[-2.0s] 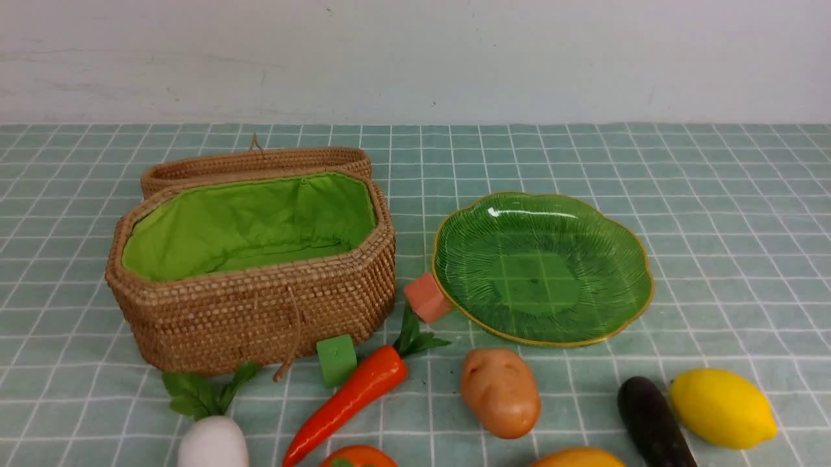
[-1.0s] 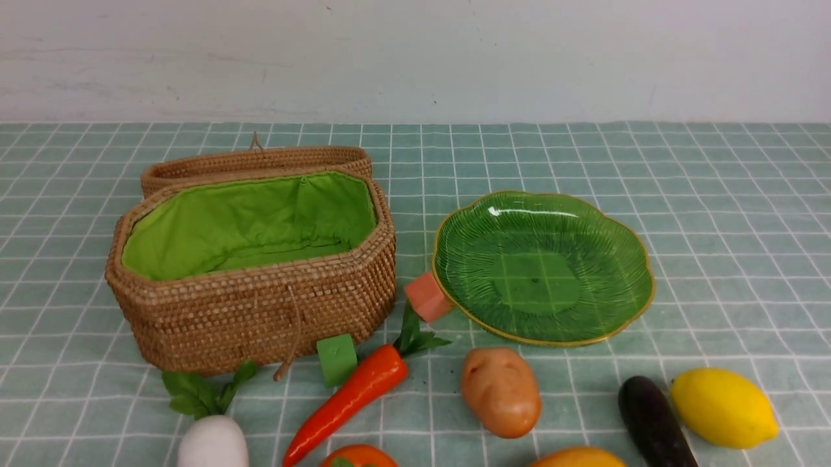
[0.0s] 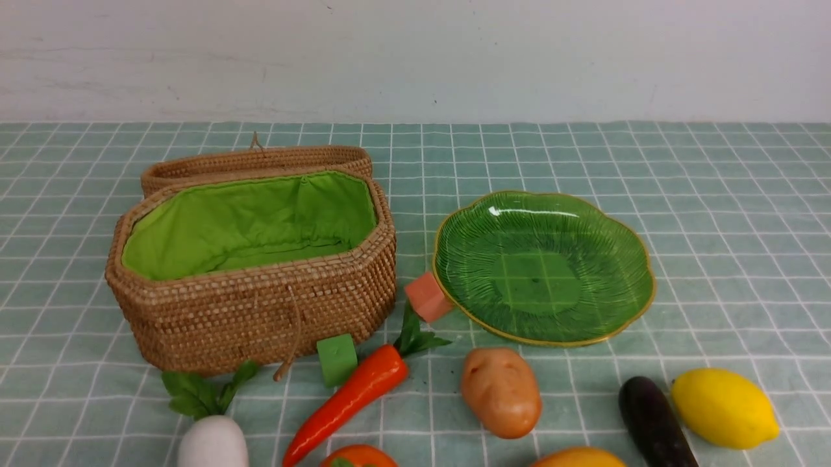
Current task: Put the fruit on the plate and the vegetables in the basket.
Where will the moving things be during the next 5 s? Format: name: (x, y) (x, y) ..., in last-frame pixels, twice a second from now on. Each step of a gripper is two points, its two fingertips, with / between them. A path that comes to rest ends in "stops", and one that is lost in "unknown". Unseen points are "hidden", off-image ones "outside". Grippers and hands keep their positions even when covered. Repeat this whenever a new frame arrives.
white radish with green leaves: (212, 436) (212, 436) (212, 436) (212, 436) (211, 374) (211, 220) (232, 200) (257, 239) (257, 239) (257, 239) hidden
robot's left gripper: outside outside (90, 391)/(125, 380) (163, 464)/(246, 456) (155, 439)/(223, 440) (161, 123)/(228, 132) (210, 160)/(267, 179) (209, 140)/(273, 172) (365, 310)/(403, 362) (383, 338)/(412, 388) (393, 359)/(395, 363)

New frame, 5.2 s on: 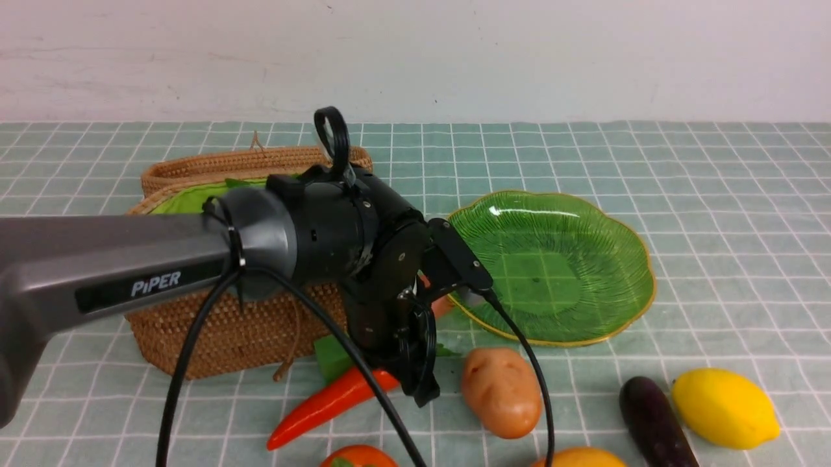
orange carrot with green leaves: (353, 390) (356, 392) (356, 392) (355, 394) (354, 372) (292, 245) (268, 221) hidden hidden hidden hidden
red-orange persimmon: (358, 464) (358, 464) (358, 464) (358, 464) (358, 464) (358, 464) (358, 464) (358, 464) (363, 464) (371, 464) (380, 454)
robot's left gripper: (395, 362)/(395, 362) (399, 351)/(399, 351) (397, 330)/(415, 358) (392, 349)/(419, 394) (391, 364)/(409, 394) (351, 182)/(371, 219) (271, 128)/(296, 162) (266, 276)/(301, 329) (307, 429)/(370, 436) outside outside

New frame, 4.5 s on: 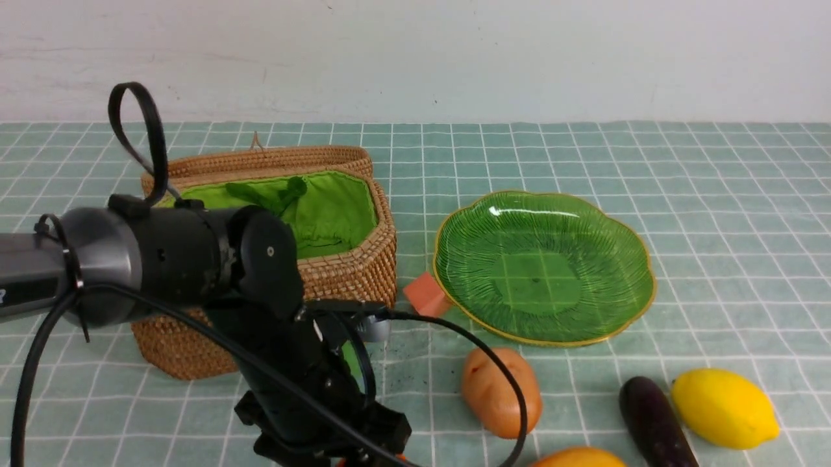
red-orange persimmon: (371, 464) (381, 453) (453, 305) (509, 246) (498, 257) (494, 265) (506, 272) stops
robot's left gripper: outside outside (425, 268)/(471, 279) (484, 234)/(523, 243) (466, 239)/(523, 254) (277, 33)/(322, 44) outside outside outside outside outside

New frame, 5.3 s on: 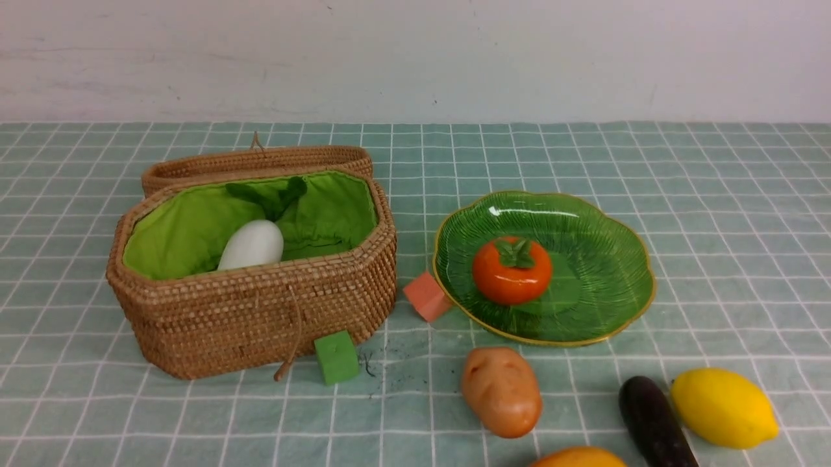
yellow lemon: (723, 409) (723, 409) (723, 409) (723, 409) (723, 410) (694, 383) (610, 289) (584, 271) (581, 274) stops
dark purple eggplant: (661, 435) (661, 435) (661, 435) (661, 435) (661, 435) (661, 435) (661, 435) (662, 431) (668, 406) (674, 380) (480, 258)
robot's right gripper: outside outside outside (793, 343)/(822, 337) (725, 429)/(778, 380) (711, 404)/(750, 364) (551, 221)/(598, 211) (562, 265)/(620, 260) (628, 378)/(686, 364) (644, 450)/(680, 433) (406, 113)/(436, 90)

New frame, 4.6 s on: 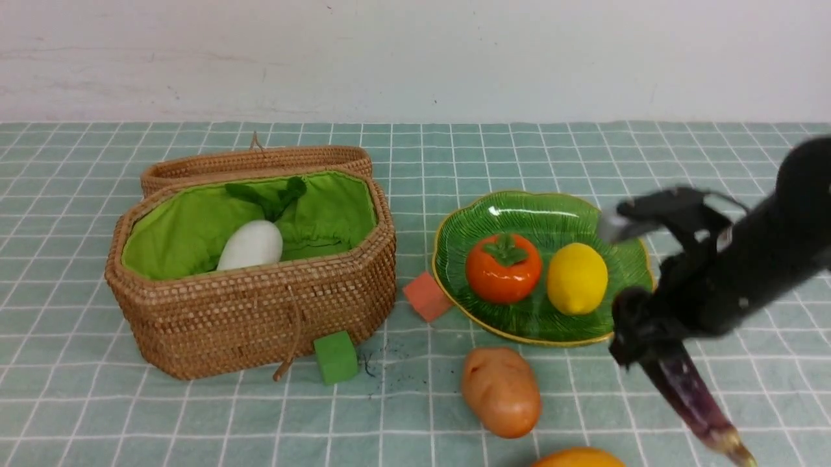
dark purple eggplant: (675, 374) (410, 216) (280, 215) (265, 256) (266, 257) (266, 257) (266, 257) (268, 258) (273, 261) stops
brown potato: (501, 392) (501, 392) (501, 392) (500, 392) (497, 392) (429, 303) (360, 215) (323, 179) (331, 221) (334, 237) (334, 237)
robot's right gripper: (614, 355)/(648, 338) (326, 101)/(358, 79) (259, 177)/(305, 135) (467, 280)/(507, 242) (485, 387)/(543, 371) (461, 404)/(511, 384) (365, 178)/(411, 156) (311, 179)/(357, 162) (421, 146)/(464, 95) outside/(570, 425) outside/(550, 452)

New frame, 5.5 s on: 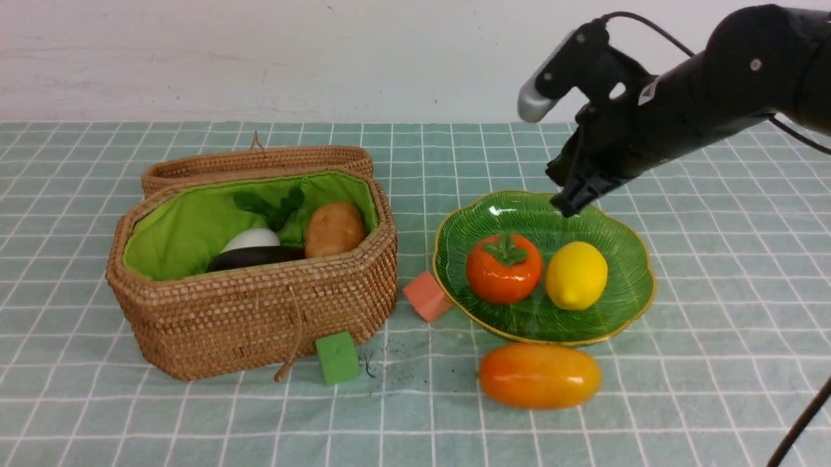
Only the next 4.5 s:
yellow lemon: (576, 276) (576, 276) (576, 276) hidden (576, 276) hidden (576, 276) (576, 276) (583, 271) (594, 262)
orange mango: (540, 376) (546, 396) (542, 390) (540, 394) (547, 395) (595, 459) (579, 460) (574, 309) (571, 244) (566, 286)
robot's right gripper: (555, 178)/(555, 178) (575, 310)/(583, 268) (552, 417)/(540, 356) (545, 419)/(536, 369) (555, 229)/(555, 228) (561, 400)/(545, 331) outside/(574, 442) (570, 427)/(560, 370) (543, 225)/(576, 197) (540, 261)/(580, 229)

